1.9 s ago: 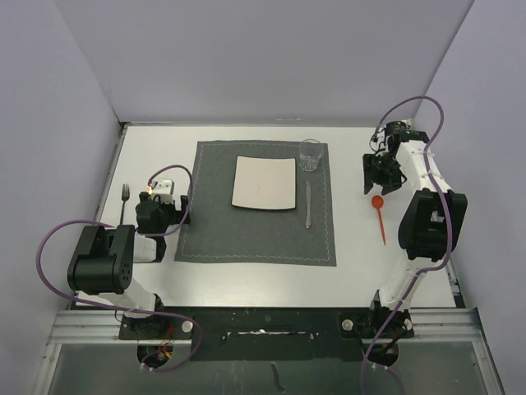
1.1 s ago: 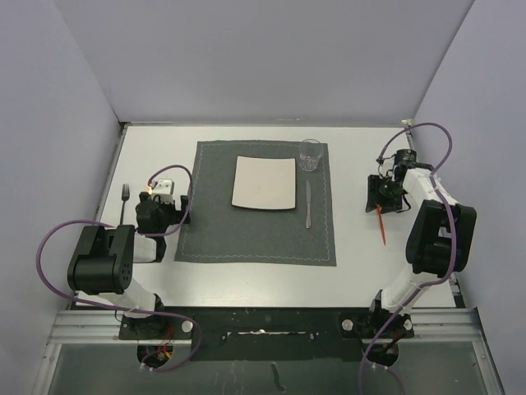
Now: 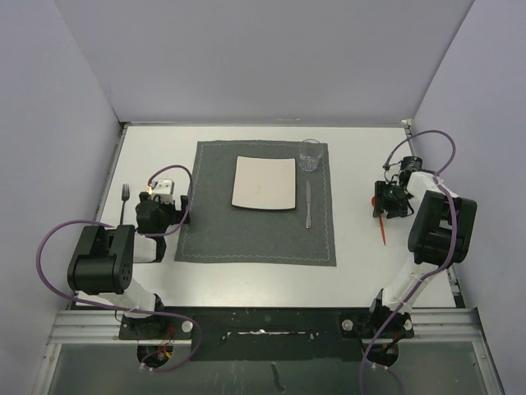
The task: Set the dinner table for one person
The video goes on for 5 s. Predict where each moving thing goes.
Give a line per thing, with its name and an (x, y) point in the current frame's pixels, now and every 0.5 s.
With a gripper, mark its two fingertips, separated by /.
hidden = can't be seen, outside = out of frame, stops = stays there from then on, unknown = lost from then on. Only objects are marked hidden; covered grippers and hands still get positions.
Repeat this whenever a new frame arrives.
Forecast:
orange spoon: (380, 218) (380, 218) (368, 219) (353, 204) (332, 203) (323, 204) stops
robot's right gripper: (375, 216)/(387, 217) (379, 216)/(381, 217) (368, 217)/(370, 218) (356, 199)/(359, 199) (326, 201)/(329, 201) (319, 204)/(322, 205) (317, 204)/(320, 204) (317, 204)/(319, 204) (317, 203)/(319, 203) (313, 203)/(322, 204) (307, 199)/(333, 201)

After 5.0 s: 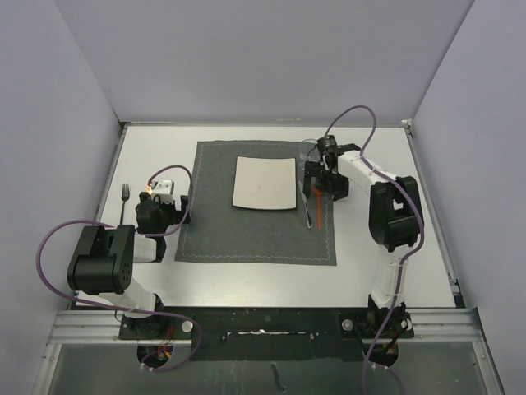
robot's right gripper: (307, 197)/(334, 199) (315, 193)/(326, 193) (306, 200)/(319, 198) (302, 205)/(312, 203) (302, 204)/(308, 203) (304, 202)/(306, 201) (302, 203)/(309, 202) (304, 201)/(305, 201) (302, 203)/(308, 202) (303, 204)/(309, 204) (306, 210)/(314, 209)

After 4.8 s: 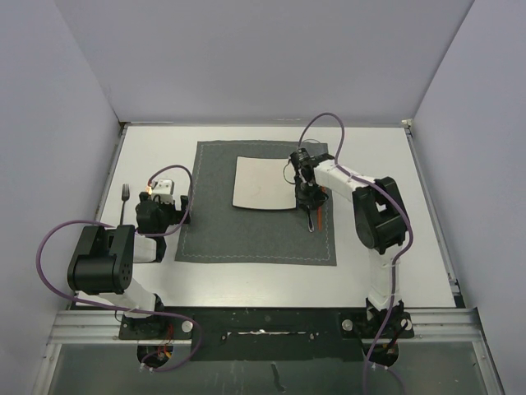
robot's right gripper: (306, 209)/(314, 208) (305, 212)/(313, 211) (305, 215)/(315, 213) (304, 216)/(312, 215) (303, 216)/(308, 216) (303, 217)/(309, 216) (304, 217)/(306, 216) (304, 216)/(307, 216) (305, 216)/(308, 216) stops

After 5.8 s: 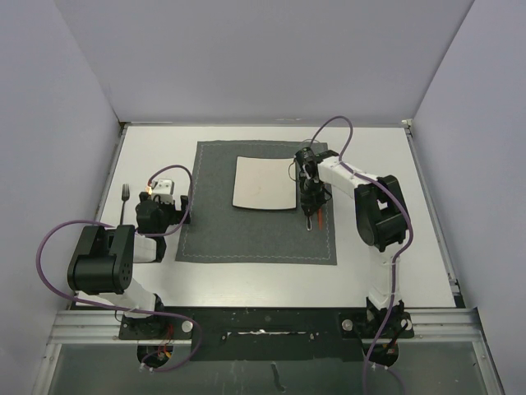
robot's right gripper: (307, 213)/(310, 213) (307, 212)/(309, 213) (307, 212)/(310, 213) (308, 211)/(311, 211) (308, 209)/(310, 209) (306, 208)/(309, 209) (302, 208)/(313, 209) (301, 206)/(315, 208) (290, 181)/(321, 179) (333, 190)/(368, 182) (339, 205)/(370, 197)

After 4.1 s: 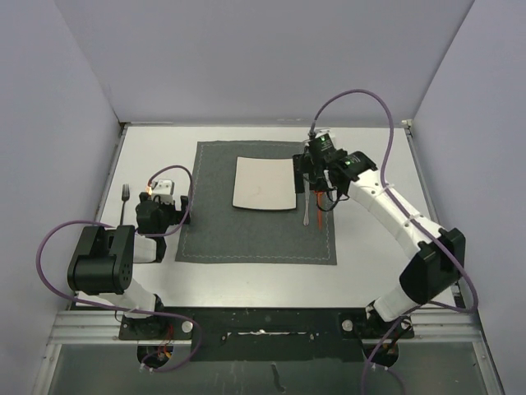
robot's left gripper: (161, 201)/(188, 204) (161, 201)/(188, 204) (161, 201)/(188, 204) (161, 201)/(188, 204) (161, 201)/(188, 204) (161, 201)/(188, 204) (161, 201)/(188, 204) (161, 201)/(188, 204) (161, 201)/(188, 204) (162, 200)/(188, 203) (149, 140)/(180, 142)
robot's right gripper: (301, 188)/(333, 184) (341, 193)/(376, 186) (337, 204)/(368, 197) (336, 210)/(365, 202) (347, 206)/(376, 200) (338, 213)/(364, 206) (336, 205)/(362, 198) stops

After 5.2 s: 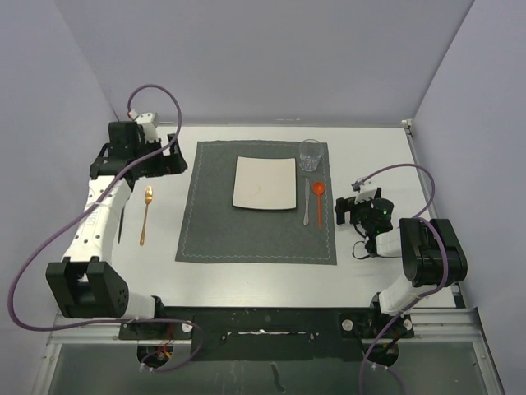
gold fork: (145, 216) (145, 216) (145, 216) (145, 216) (145, 216) (145, 216) (146, 215) (151, 215) (153, 216) (156, 215) (159, 208)
robot's left gripper: (159, 168)/(187, 165) (137, 196)/(168, 191) (125, 205)/(152, 197) (139, 210)/(162, 204) (142, 216)/(162, 210) (140, 217)/(159, 211) (146, 215)/(155, 212) (151, 215)/(152, 215) (153, 216)/(154, 215) (156, 215)/(157, 215) (162, 206)/(163, 206)

